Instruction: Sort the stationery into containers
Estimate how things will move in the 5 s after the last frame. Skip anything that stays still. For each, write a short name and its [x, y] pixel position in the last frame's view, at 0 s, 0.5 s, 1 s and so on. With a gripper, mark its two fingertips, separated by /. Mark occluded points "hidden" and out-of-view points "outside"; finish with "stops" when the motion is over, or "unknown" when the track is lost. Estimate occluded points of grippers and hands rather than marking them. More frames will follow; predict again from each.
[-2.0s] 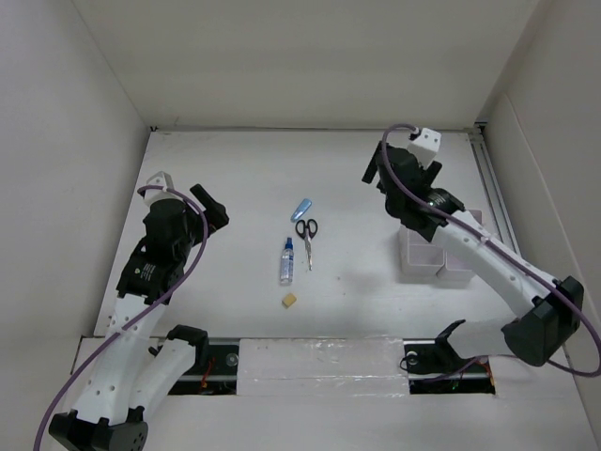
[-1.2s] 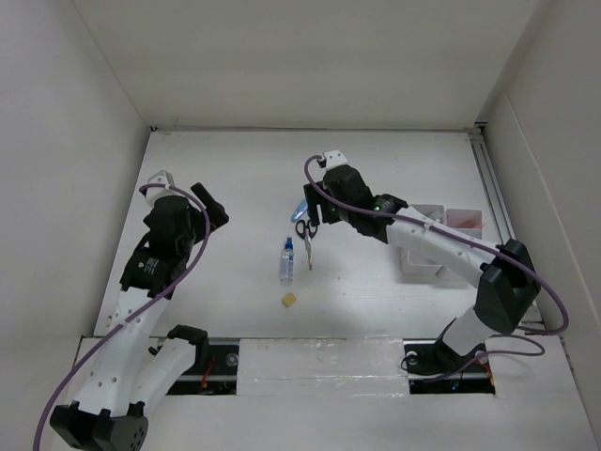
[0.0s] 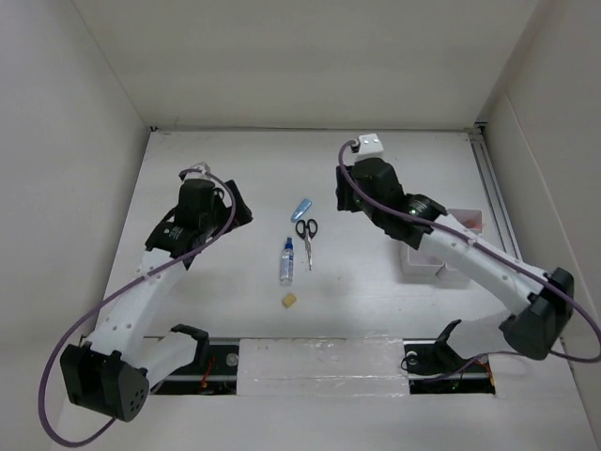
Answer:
light blue correction tape: [300, 210] [300, 210] [300, 210] [300, 210] [300, 210] [300, 209] [299, 207] [321, 176] [325, 181] [330, 188] [332, 191]
robot's left gripper: [219, 224]/[250, 211] [264, 196]/[295, 189] [279, 208]/[308, 207] [281, 214]/[308, 215] [285, 214]/[309, 217] [299, 213]/[301, 213] [298, 210]/[302, 210] [318, 191]/[322, 192] [328, 203]/[332, 205] stops
robot's right gripper: [337, 190]/[354, 187] [357, 200]/[387, 195] [356, 215]/[384, 208] [355, 218]/[383, 210] [359, 216]/[386, 208] [359, 218]/[386, 210] [370, 211]/[395, 207] [354, 195]/[372, 192] [340, 190]/[356, 189] [334, 186]/[346, 187] [330, 185]/[333, 185]

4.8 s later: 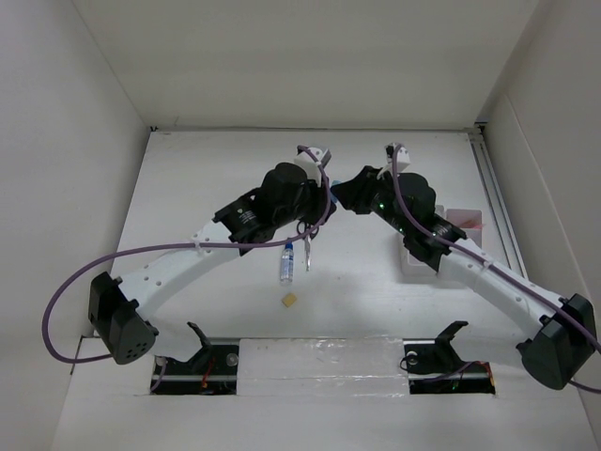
light blue correction tape: [332, 192] [332, 191] [380, 184] hidden hidden hidden hidden hidden hidden hidden hidden
robot's left gripper: [330, 204]/[334, 206] [318, 200]/[341, 208] [270, 204]/[308, 207] [237, 226]/[274, 225] [240, 226]/[277, 226] [243, 226]/[280, 227] [244, 226]/[281, 228] [244, 227]/[281, 229] [254, 236]/[289, 238] [275, 244]/[307, 245] [276, 254]/[301, 255]
robot's right gripper: [331, 187]/[338, 187] [331, 184]/[334, 184] [438, 182]/[441, 184] [506, 233]/[509, 236] [499, 223]/[501, 226] [491, 220]/[493, 224] [481, 222]/[485, 229] [464, 211]/[477, 231] [416, 189]/[444, 207] [380, 207]/[410, 213] [387, 209]/[416, 213]

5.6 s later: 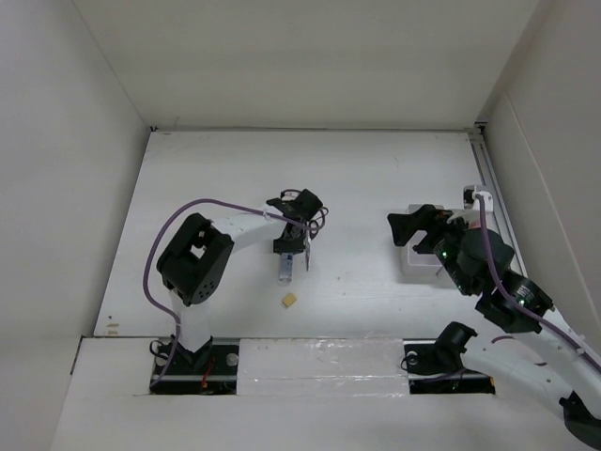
clear bottle with blue cap: [286, 261] [284, 231] [286, 208] [290, 208] [291, 209] [292, 209] [366, 192] hidden hidden hidden hidden
robot's left gripper: [286, 252]/[292, 252] [283, 232]/[290, 232] [287, 191]/[295, 190] [291, 193]/[298, 193] [295, 196]/[302, 197] [285, 192]/[305, 194] [221, 171]/[256, 162] [218, 228]/[255, 223] [220, 227]/[257, 223] [223, 228]/[259, 225] [224, 228]/[261, 226]
robot's right gripper: [389, 213]/[418, 215] [371, 225]/[396, 220] [317, 244]/[334, 230] [287, 222]/[302, 206] [279, 214]/[288, 205] [280, 210]/[286, 204] [359, 186]/[370, 188] [474, 227]/[481, 238] [485, 241]/[491, 252] [486, 242]/[491, 254] [487, 247]/[491, 258]

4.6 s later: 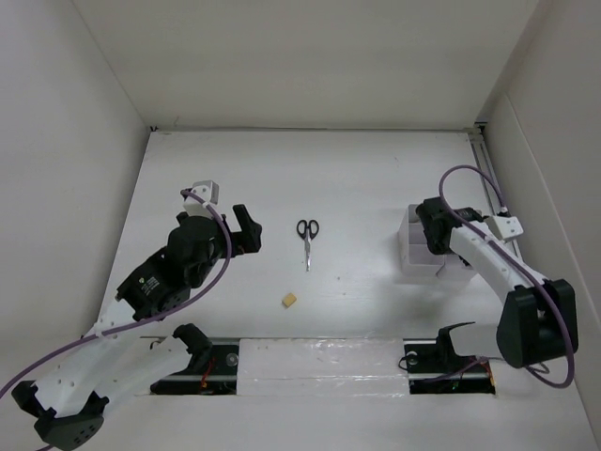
robot's left gripper: [223, 228]/[260, 226] [224, 228]/[261, 226] [225, 228]/[261, 226] [227, 228]/[262, 226] [227, 228]/[263, 227] [227, 228]/[262, 227] [227, 228]/[262, 227] [227, 228]/[262, 227] [233, 230]/[270, 229] [242, 236]/[277, 232] [247, 267]/[279, 257]
robot's right gripper: [485, 244]/[490, 255] [487, 247]/[491, 258] [485, 245]/[489, 256] [483, 243]/[487, 253] [478, 245]/[483, 255] [474, 247]/[479, 257] [470, 246]/[477, 262] [457, 235]/[470, 259] [410, 200]/[440, 223] [352, 214]/[385, 215] [325, 239]/[354, 231]

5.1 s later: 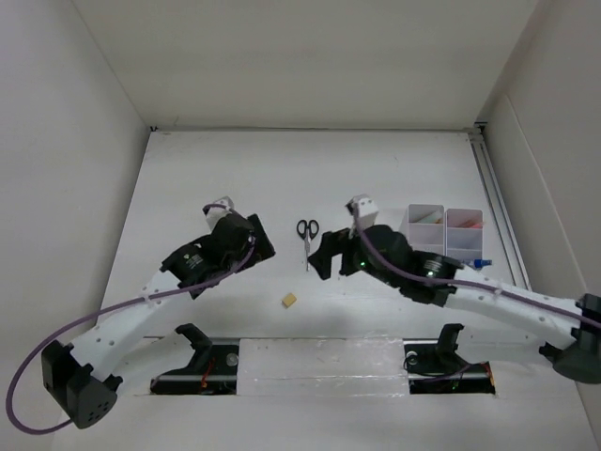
robot's left gripper: [239, 259]/[271, 246] [168, 237]/[197, 212] [168, 230]/[199, 207] [171, 228]/[202, 207] [172, 228]/[203, 206] stops
robot's right gripper: [307, 259]/[335, 247] [271, 299]/[293, 281] [269, 297]/[289, 281] [277, 303]/[296, 289] [285, 300]/[292, 295] [285, 299]/[292, 294] [308, 256]/[316, 253] [401, 208]/[409, 210] [423, 215]/[432, 218] [424, 221]/[433, 224] [423, 225]/[431, 228]

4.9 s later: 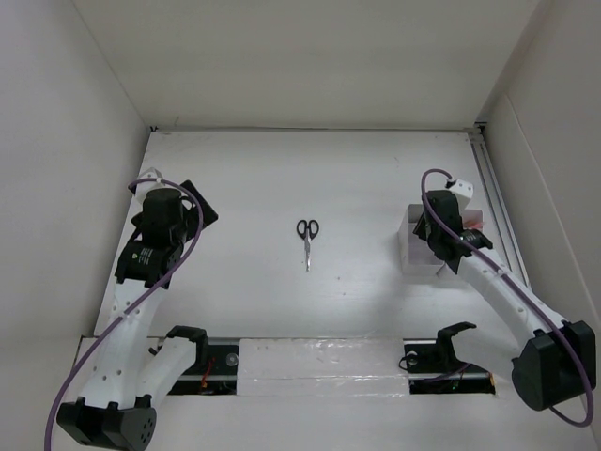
black-handled scissors: [307, 242] [307, 242] [307, 242] [307, 242] [307, 242] [307, 242] [307, 242] [307, 242] [308, 240] [303, 243] [300, 227]
robot's left gripper: [176, 228]/[207, 207] [176, 227]/[207, 207] [176, 227]/[208, 206] [177, 225]/[209, 206] [216, 226]/[245, 210] [269, 218]/[300, 210] [276, 223]/[302, 219] [277, 231]/[299, 229] [295, 227]/[296, 227] [288, 226]/[289, 226] [284, 202]/[285, 202]
robot's right gripper: [423, 224]/[431, 227] [422, 227]/[431, 230] [419, 225]/[432, 231] [414, 224]/[432, 231] [396, 215]/[417, 220] [380, 225]/[401, 225] [383, 224]/[406, 224] [386, 223]/[408, 224] [386, 226]/[408, 226] [353, 249]/[370, 241] [315, 254]/[327, 239]

